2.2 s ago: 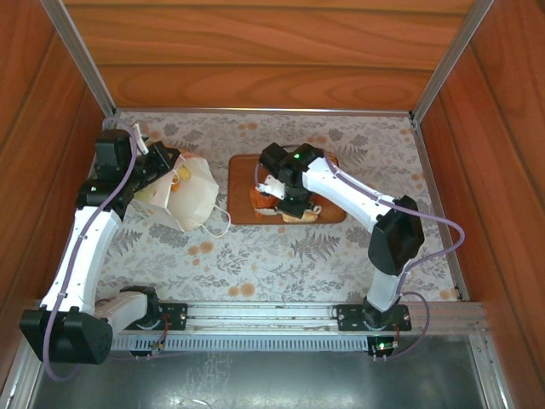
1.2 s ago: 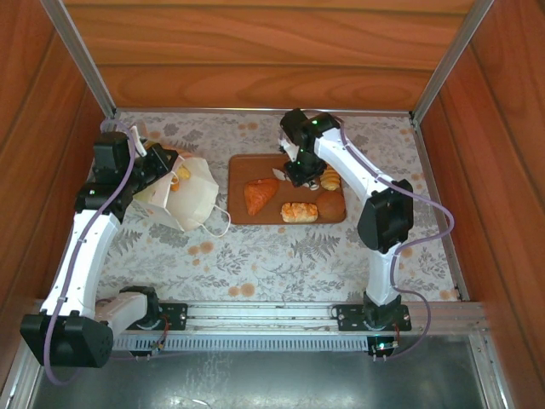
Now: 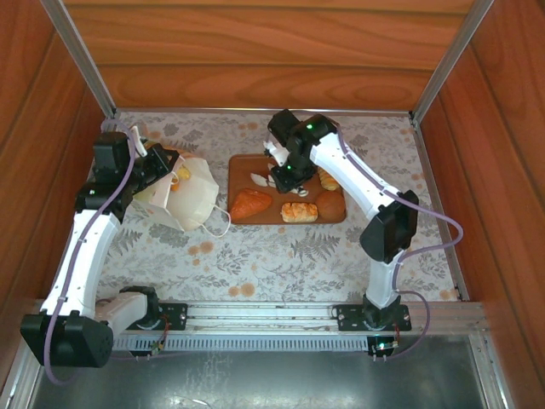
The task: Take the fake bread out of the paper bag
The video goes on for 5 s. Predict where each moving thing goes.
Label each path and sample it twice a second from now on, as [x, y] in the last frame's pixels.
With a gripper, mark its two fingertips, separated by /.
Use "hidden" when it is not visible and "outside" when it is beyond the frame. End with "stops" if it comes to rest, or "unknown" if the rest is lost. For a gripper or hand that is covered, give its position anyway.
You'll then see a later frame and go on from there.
triangular orange bread: [250, 203] [250, 204] [250, 205] [252, 207] stops
white tongs: [279, 181] [259, 184] [269, 189] [270, 192] [268, 195] [268, 198] [277, 201] [286, 204] [283, 212] stops
robot's right gripper: [279, 192]/[291, 186] [256, 193]/[267, 191] [266, 198]/[277, 196] [265, 194]/[276, 192] [256, 201]/[267, 200] [264, 208]/[275, 206] [266, 202]/[278, 199] [289, 215]/[299, 205] [290, 224]/[297, 212] [285, 222]/[292, 213] [285, 228]/[292, 220]

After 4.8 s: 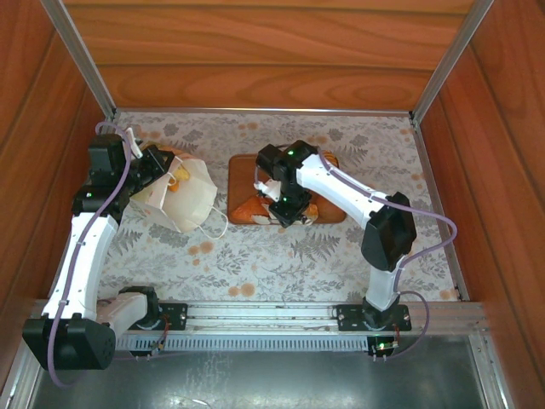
paper bag: [173, 190] [173, 190] [173, 190] [172, 190] [167, 191] [165, 193] [164, 194] [163, 196] [163, 195] [163, 193] [165, 190]
yellow croissant: [179, 173] [179, 173] [179, 173] [179, 173] [173, 172] [172, 175] [171, 179] [170, 184] [173, 191] stops
white tongs: [280, 215] [280, 215] [277, 209] [240, 214] [212, 205] [202, 205] [196, 208] stops
robot's right gripper: [284, 227]/[292, 219] [287, 227]/[294, 219] [285, 220]/[293, 209] [250, 224]/[257, 215] [213, 217]/[222, 209] [199, 208]/[209, 200] [199, 210]/[208, 202] [207, 217]/[212, 211] [207, 231]/[214, 221] [201, 215]/[214, 209] [197, 222]/[210, 220]

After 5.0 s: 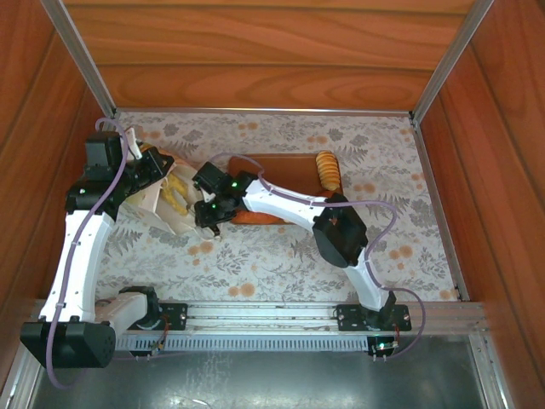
yellow croissant: [175, 193] [176, 195] [194, 183] [246, 176] [278, 172] hidden hidden [265, 181] [267, 182] [272, 182] [292, 179]
white tongs: [192, 209] [196, 205] [221, 199] [266, 195] [291, 189] [283, 187] [274, 190] [272, 189] [273, 185] [278, 181] [296, 177]
robot's left gripper: [172, 158]/[172, 158] [171, 156]/[171, 156] [172, 149]/[172, 149] [168, 147]/[168, 147] [166, 148]/[166, 148] stops
robot's right gripper: [197, 223]/[210, 220] [201, 217]/[208, 215] [223, 210]/[230, 207] [266, 211]/[272, 207] [300, 198]/[307, 195] [294, 195]/[299, 191] [279, 204]/[286, 199] [277, 200]/[286, 195] [272, 198]/[285, 193] [277, 197]/[287, 194] [292, 188]/[301, 186]

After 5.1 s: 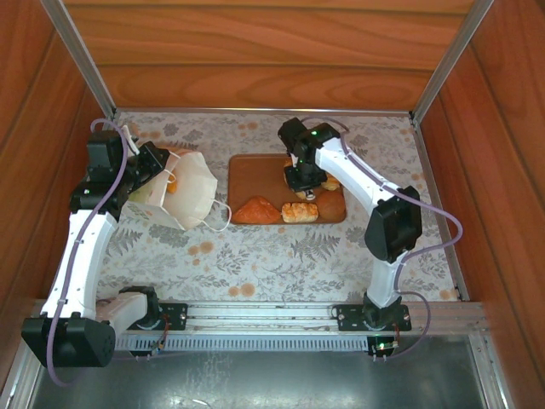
white tongs: [301, 176] [307, 181] [310, 180] [310, 176] [305, 177] [307, 177] [307, 175] [298, 175] [252, 200] [219, 220] [202, 211]
robot's left gripper: [167, 151]/[167, 151] [168, 152]/[168, 152] [168, 152]/[168, 152] [170, 152]/[170, 152] [170, 152]/[170, 152] [170, 152]/[170, 152] [171, 153]/[171, 153] [173, 153]/[173, 153] [164, 168]/[164, 168] [163, 169]/[163, 169] [170, 165]/[170, 165]
robot's right gripper: [298, 190]/[306, 188] [306, 196]/[314, 194] [306, 194]/[317, 193] [306, 187]/[318, 185] [300, 186]/[315, 183] [303, 189]/[315, 188] [302, 186]/[317, 185] [296, 184]/[309, 184] [253, 221]/[261, 216] [220, 238]/[226, 233] [201, 222]/[210, 221]

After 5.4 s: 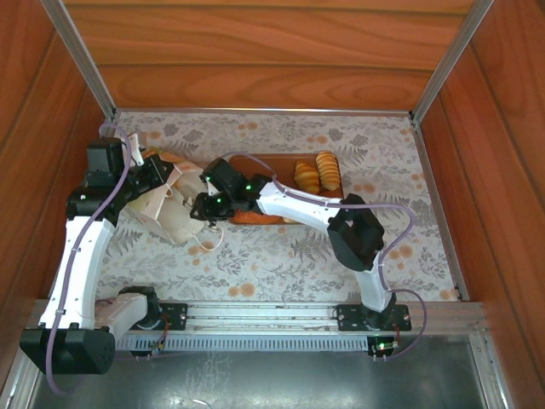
orange striped croissant: hidden hidden hidden hidden [180, 183] hidden hidden hidden hidden [185, 187] [183, 204]
white tongs: [189, 204] [180, 199] [177, 199] [185, 202] [193, 205] [190, 203] [184, 200] [178, 197] [179, 199] [197, 201] [200, 213]
robot's right gripper: [191, 216]/[201, 216] [184, 213]/[195, 215] [182, 215]/[191, 217] [187, 215]/[193, 216] [204, 221]/[210, 218] [213, 224]/[222, 218] [196, 212]/[208, 209] [183, 210]/[196, 210] [183, 215]/[190, 215] [205, 218]/[212, 214] [218, 233]/[225, 223]

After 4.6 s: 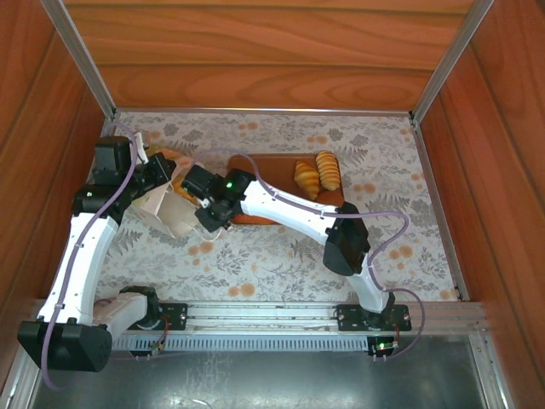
orange striped croissant: [185, 187] [182, 209] [182, 210] [181, 211] [185, 207] [201, 197] [239, 185] [278, 172] [281, 172] [278, 176] [281, 178]
white tongs: [201, 202] [200, 216] [198, 215] [196, 215] [203, 214] [226, 211] [260, 203] [294, 194] [292, 183] stops
robot's left gripper: [174, 163]/[174, 163] [177, 164]/[177, 164] [179, 164]/[179, 164] [180, 164]/[180, 164] [180, 164]/[180, 164] [178, 164]/[178, 164] [172, 162]/[172, 162] [171, 160]/[171, 160] [179, 158]/[179, 158] [185, 158]/[185, 158] [184, 157]/[184, 157]
robot's right gripper: [210, 221]/[216, 216] [216, 234]/[224, 223] [210, 232]/[221, 220] [203, 233]/[213, 222] [207, 231]/[215, 223] [231, 232]/[238, 224] [269, 229]/[277, 222] [294, 208]/[304, 205] [291, 198]/[301, 195] [288, 198]/[299, 195] [291, 199]/[304, 195]

